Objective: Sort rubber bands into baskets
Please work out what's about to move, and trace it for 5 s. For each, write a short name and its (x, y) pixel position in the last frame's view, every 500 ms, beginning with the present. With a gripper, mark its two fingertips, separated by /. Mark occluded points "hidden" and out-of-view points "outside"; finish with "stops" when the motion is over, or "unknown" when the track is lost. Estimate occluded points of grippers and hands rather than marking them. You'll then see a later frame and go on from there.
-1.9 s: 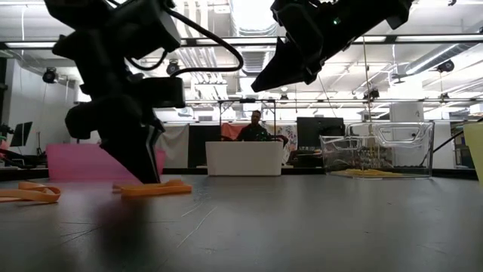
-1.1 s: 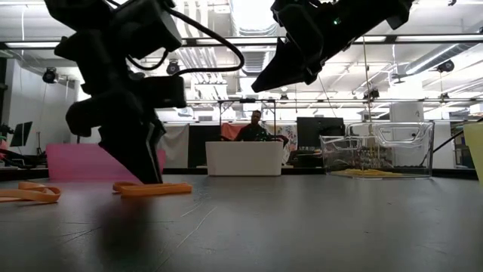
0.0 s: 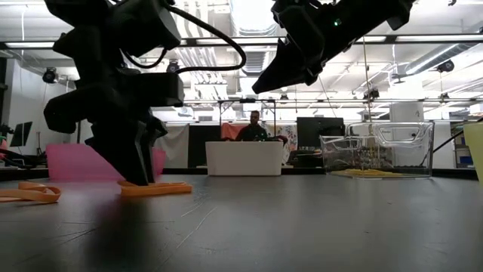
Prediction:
orange rubber band: (151, 186) (160, 175) (177, 151) (187, 137) (198, 133) (208, 144) (232, 111) (247, 137) hidden hidden hidden
left gripper: (145, 187)/(154, 184) (159, 171)/(165, 170) (176, 145)/(182, 142) (186, 131)/(191, 128) (191, 123)/(197, 120) (186, 125)/(192, 120) (175, 126)/(182, 121) (175, 128)/(182, 123) (164, 143)/(173, 140) (134, 173)/(149, 173) (148, 185)/(159, 183)
right gripper: (251, 88)/(256, 94) (246, 102)/(250, 107) (222, 119)/(226, 125) (196, 115)/(201, 123) (198, 125)/(204, 131) (206, 137)/(211, 141) (234, 107)/(238, 110) (244, 133)/(250, 135) (241, 126)/(252, 131) (259, 78)/(269, 84) (272, 66)/(282, 74)

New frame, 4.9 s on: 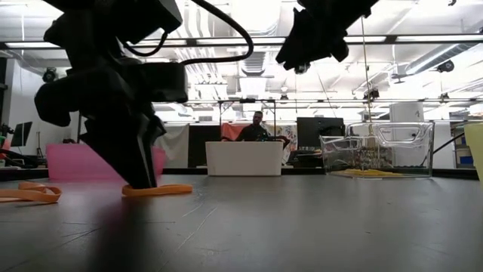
orange rubber band: (156, 190) (162, 170) (177, 151) (204, 134) (232, 117) hidden hidden hidden hidden hidden hidden
orange rubber band: (29, 193) (29, 193) (29, 193) (29, 193) (29, 193) (29, 193) (29, 193) (29, 194) (33, 194) (72, 175) (155, 117)
left gripper: (143, 191)/(155, 189) (166, 163)/(174, 160) (178, 138)/(184, 135) (175, 119)/(183, 116) (172, 100)/(181, 97) (124, 119)/(144, 117) (64, 148)/(98, 147) (18, 175)/(58, 175) (30, 191)/(52, 187) (79, 162)/(88, 160) (148, 100)/(154, 97)
right gripper: (277, 61)/(287, 70) (254, 85)/(263, 92) (238, 101)/(245, 106) (232, 105)/(238, 109) (226, 110)/(230, 112) (224, 110)/(230, 114) (222, 110)/(231, 117) (221, 109)/(232, 118) (223, 103)/(234, 112) (221, 88)/(232, 99) (185, 66)/(195, 86)

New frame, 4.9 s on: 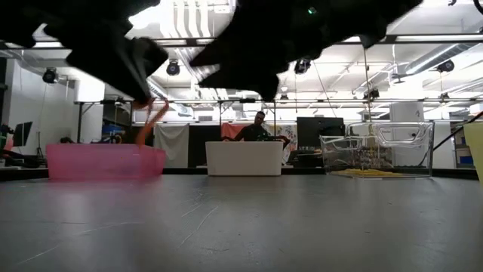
orange rubber band: (150, 121) (175, 99) (197, 100) (218, 106) (240, 112) hidden hidden hidden hidden hidden hidden
left gripper: (143, 104)/(149, 100) (168, 85)/(174, 82) (173, 70)/(180, 67) (173, 58)/(180, 54) (173, 45)/(181, 41) (179, 29)/(186, 24) (168, 17)/(174, 13) (116, 8)/(125, 5) (85, 3)/(98, 4) (85, 3)/(105, 14) (84, 13)/(107, 26)
right gripper: (189, 64)/(198, 85) (169, 72)/(180, 89) (184, 83)/(193, 96) (207, 95)/(214, 103) (229, 107)/(235, 110) (232, 109)/(238, 115) (229, 84)/(230, 94) (278, 47)/(274, 58) (324, 25)/(315, 35) (366, 22)/(354, 33) (404, 0)/(389, 5)

